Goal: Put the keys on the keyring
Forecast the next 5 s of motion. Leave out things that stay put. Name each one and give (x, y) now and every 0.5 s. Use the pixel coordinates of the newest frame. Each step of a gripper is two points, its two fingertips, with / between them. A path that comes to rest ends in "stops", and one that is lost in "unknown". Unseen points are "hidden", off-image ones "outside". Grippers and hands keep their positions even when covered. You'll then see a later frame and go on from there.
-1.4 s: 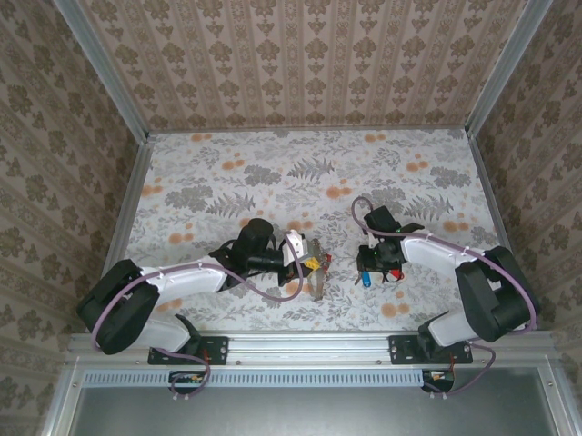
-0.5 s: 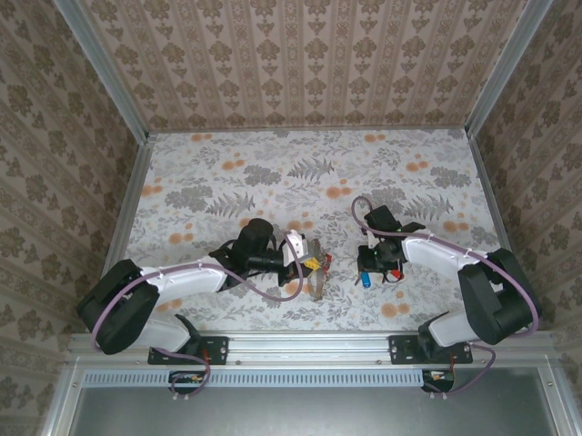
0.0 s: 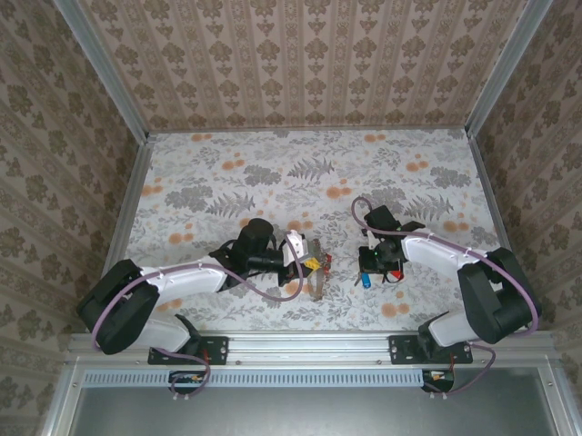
key with blue tag: (364, 279) (363, 279) (363, 279) (362, 278) (362, 278) (359, 273) (350, 257) (344, 257) (331, 263) stops
robot's right gripper: (363, 269)/(366, 269) (362, 269)/(364, 269) (361, 269)/(364, 269) (361, 267)/(363, 267) (360, 267)/(363, 267) (361, 267)/(361, 267) (353, 251)/(354, 251) (345, 248)/(345, 248) (333, 261)/(333, 260) (328, 258)/(328, 257) (325, 257)/(326, 256)

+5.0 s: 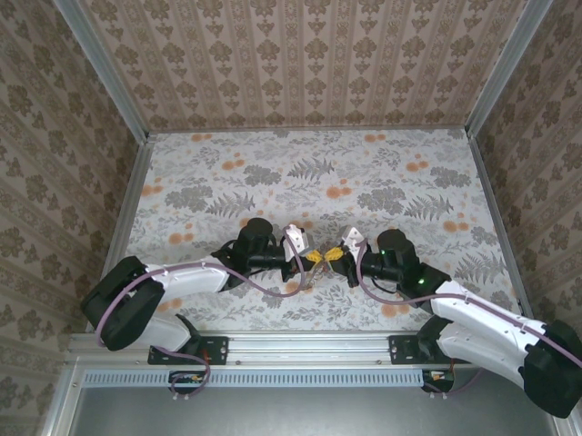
robot's right gripper: (325, 257)/(326, 256) (324, 258)/(325, 257) (323, 256)/(324, 256) (324, 254)/(325, 253) (328, 254)/(329, 253) (331, 257)/(336, 252) (335, 260)/(340, 250) (330, 263)/(332, 256) (327, 263)/(329, 256) stops

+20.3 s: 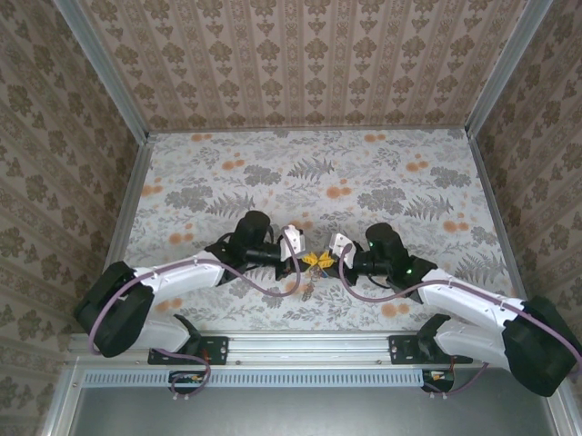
robot's right gripper: (318, 264)/(319, 261) (316, 258)/(317, 256) (319, 260)/(320, 259) (320, 261)/(320, 260) (321, 261)/(321, 260) (319, 258)/(320, 255) (320, 256)/(320, 255) (320, 259)/(320, 258) (320, 260)/(321, 257) (319, 257)/(320, 252) (337, 241)/(349, 231)

